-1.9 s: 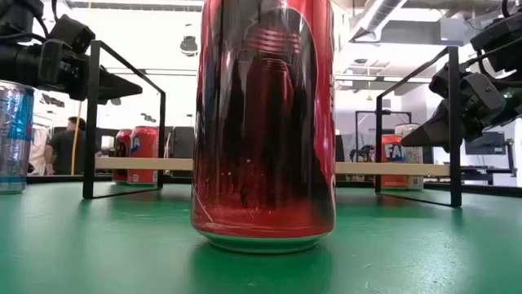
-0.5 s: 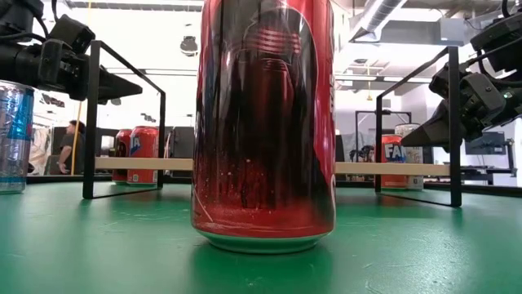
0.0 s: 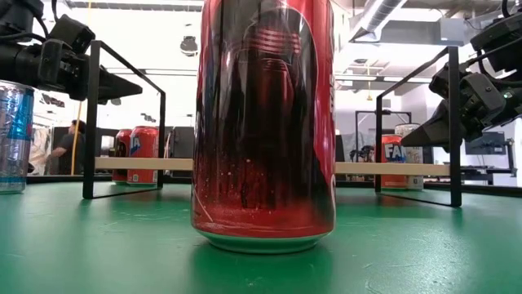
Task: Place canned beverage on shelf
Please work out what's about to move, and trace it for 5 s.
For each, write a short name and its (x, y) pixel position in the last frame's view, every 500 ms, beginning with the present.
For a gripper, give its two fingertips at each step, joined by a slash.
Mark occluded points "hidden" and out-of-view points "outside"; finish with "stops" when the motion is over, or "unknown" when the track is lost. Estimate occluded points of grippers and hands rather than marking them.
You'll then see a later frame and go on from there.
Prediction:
robot's left gripper: (141, 88)/(140, 87) (141, 88)/(140, 87) (142, 90)/(141, 87) (143, 87)/(143, 83) (143, 91)/(143, 86) (140, 53)/(140, 51) (155, 39)/(155, 39) (154, 12)/(154, 12) (120, 25)/(120, 24) (90, 28)/(88, 8) outside
robot's right gripper: (400, 145)/(400, 146) (400, 145)/(400, 146) (404, 150)/(403, 150) (389, 101)/(389, 101) (387, 48)/(387, 48) outside outside outside (372, 8)/(371, 8) (372, 6)/(371, 6) outside

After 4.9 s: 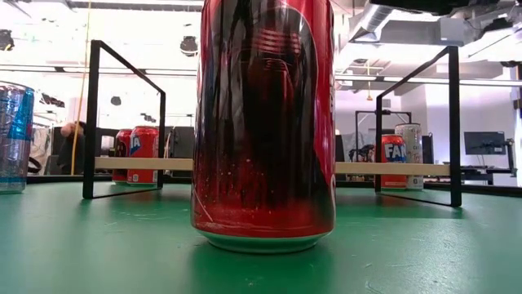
robot's left gripper: outside outside outside outside outside outside outside (156, 1)/outside (142, 43)/(150, 38) (137, 102)/(150, 102) (133, 125)/(145, 126)

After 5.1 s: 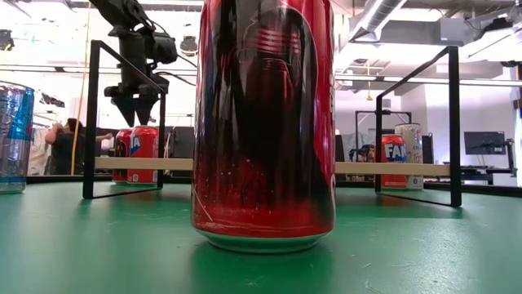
robot's left gripper: (133, 128)/(145, 128) (134, 131)/(145, 131) (137, 131)/(147, 130) (139, 126)/(149, 123) (141, 125)/(150, 124) (140, 125)/(150, 124) (138, 125)/(151, 124) (139, 133)/(153, 132) (133, 141)/(146, 141) stops

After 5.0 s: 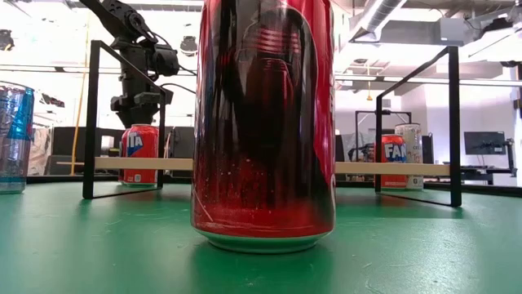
red Coca-Cola can: (133, 156) (156, 128) (207, 69) (194, 87) (186, 104) (185, 119) (177, 122) (184, 122) stops
robot's left gripper: (136, 141)/(146, 140) (156, 110)/(165, 108) (201, 60)/(208, 48) (200, 66)/(201, 53) (190, 94)/(190, 84) (192, 101)/(192, 92) (194, 107)/(193, 102) (195, 104)/(194, 98) (196, 110)/(195, 104) (193, 106)/(193, 100) (191, 110)/(191, 104)

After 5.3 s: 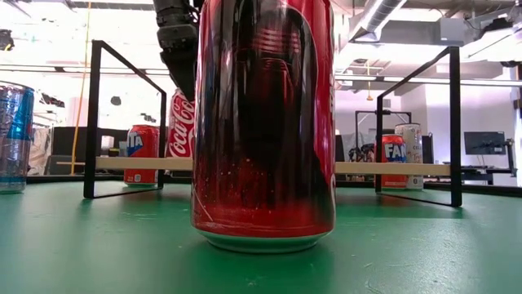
robot's left gripper: (193, 111)/(192, 104) (196, 108)/(195, 100) (200, 79)/(200, 67) (196, 39)/(196, 26) (153, 42)/(155, 32) (145, 70)/(151, 68) (163, 46)/(172, 35) (155, 16)/outside (154, 18)/(163, 2) (160, 44)/(166, 27) (150, 80)/(160, 70)
robot's right gripper: outside outside outside outside outside outside/(440, 15) (403, 8)/(409, 31) (389, 23)/(400, 38) (389, 35)/(404, 45) (389, 68)/(410, 70) (375, 85)/(394, 85)

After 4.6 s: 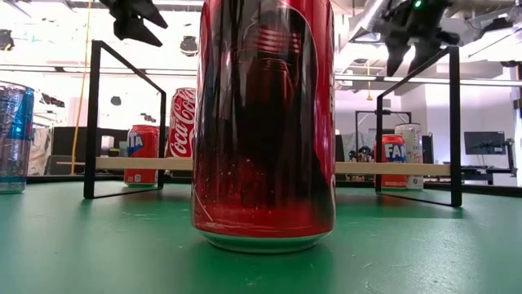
red-orange Fanta can: (142, 156) (142, 156) (142, 156) (142, 156) (142, 156) (142, 156) (143, 156) (160, 109) hidden hidden hidden
robot's left gripper: (161, 46)/(168, 29) (147, 93)/(158, 85) (143, 117)/(154, 113) (145, 123)/(156, 117) (146, 140)/(156, 136) (143, 140)/(150, 137) (145, 138)/(149, 136) (157, 92)/(164, 88) (196, 61)/(203, 50) (232, 77)/(244, 66) (243, 87)/(261, 77)
robot's right gripper: (387, 79)/(408, 80) (375, 81)/(394, 82) (374, 70)/(391, 74) stops

